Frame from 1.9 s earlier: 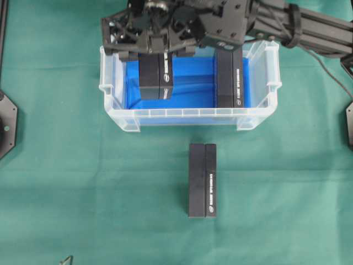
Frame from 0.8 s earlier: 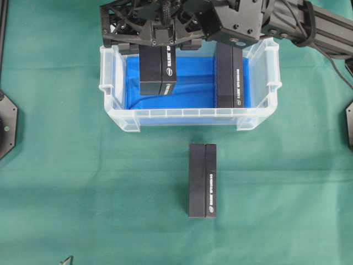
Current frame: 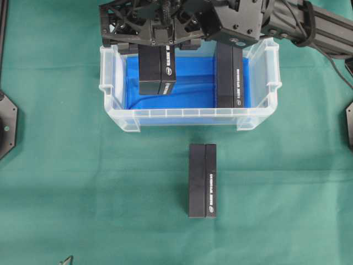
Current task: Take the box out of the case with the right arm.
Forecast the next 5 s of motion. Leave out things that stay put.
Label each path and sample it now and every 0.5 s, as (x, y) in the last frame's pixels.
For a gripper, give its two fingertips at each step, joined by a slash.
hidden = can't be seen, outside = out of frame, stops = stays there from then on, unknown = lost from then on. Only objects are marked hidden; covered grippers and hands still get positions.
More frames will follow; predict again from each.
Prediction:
black camera box: (157, 48) (157, 48) (156, 56) (154, 101) (153, 147) (153, 160) (151, 168) (147, 175) (150, 178) (150, 178) (149, 182)
robot's right gripper: (137, 41)/(172, 43) (137, 41)/(172, 43) (135, 48)/(170, 50) (131, 76)/(167, 77) (130, 142)/(167, 143) (129, 158)/(166, 159) (128, 163)/(163, 163) (130, 172)/(162, 172) (135, 180)/(163, 181) (137, 177)/(165, 178) (130, 178)/(167, 180)

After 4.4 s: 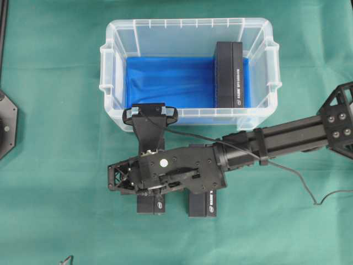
robot's right gripper: (138, 177)/(165, 178) (130, 178)/(167, 180) (130, 178)/(166, 180) (129, 157)/(171, 159) (140, 150)/(184, 150) (199, 148)/(246, 148) (286, 148)/(332, 148) (313, 138)/outside (302, 88)/(346, 85) (306, 51)/(348, 48) (306, 52)/(348, 50)

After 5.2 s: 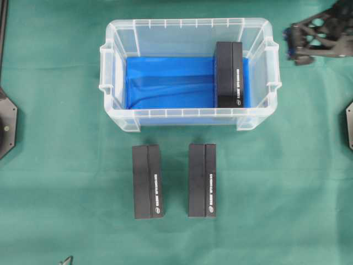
robot's right gripper: (295, 52)/(337, 51) (229, 50)/(270, 47) (215, 51)/(256, 49) (217, 52)/(258, 49) (217, 52)/(259, 49) (217, 52)/(259, 49) (217, 52)/(259, 49) (217, 52)/(258, 49) (222, 57)/(263, 54) (215, 65)/(253, 64) (211, 74)/(247, 73)

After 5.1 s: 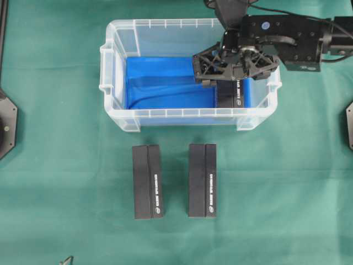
black camera box: (229, 76) (229, 76) (229, 76) (227, 75) (236, 65) (245, 57) (252, 52) (252, 53) (252, 60) (251, 67) (255, 104)
robot's right gripper: (211, 77)/(246, 76) (208, 78)/(243, 78) (211, 78)/(237, 79) (211, 77)/(238, 78) (222, 56)/(252, 58) (234, 40)/(268, 41) (237, 39)/(272, 39) (236, 39)/(271, 40) (237, 39)/(272, 40) (236, 43)/(271, 43) (239, 95)/(275, 95)

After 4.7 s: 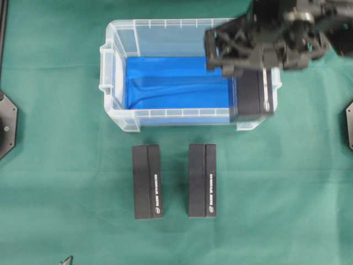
black camera box: (251, 71) (258, 135) (265, 165) (270, 164) (254, 171) (248, 178) stops
robot's right gripper: (235, 62)/(270, 63) (242, 123)/(279, 124) (249, 157)/(287, 156) (254, 156)/(291, 155) (240, 165)/(272, 163) (237, 173)/(265, 172) (240, 173)/(267, 172) (234, 173)/(272, 174) (235, 172)/(274, 173) (248, 159)/(294, 160) (253, 152)/(301, 153)

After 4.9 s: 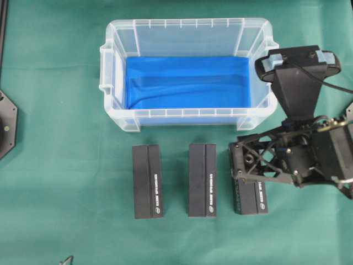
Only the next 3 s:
robot's right gripper: (251, 153)/(299, 154) (297, 147)/(344, 149) (327, 145)/outside (325, 125)/outside (327, 72)/outside (330, 44)/outside (330, 45)/outside

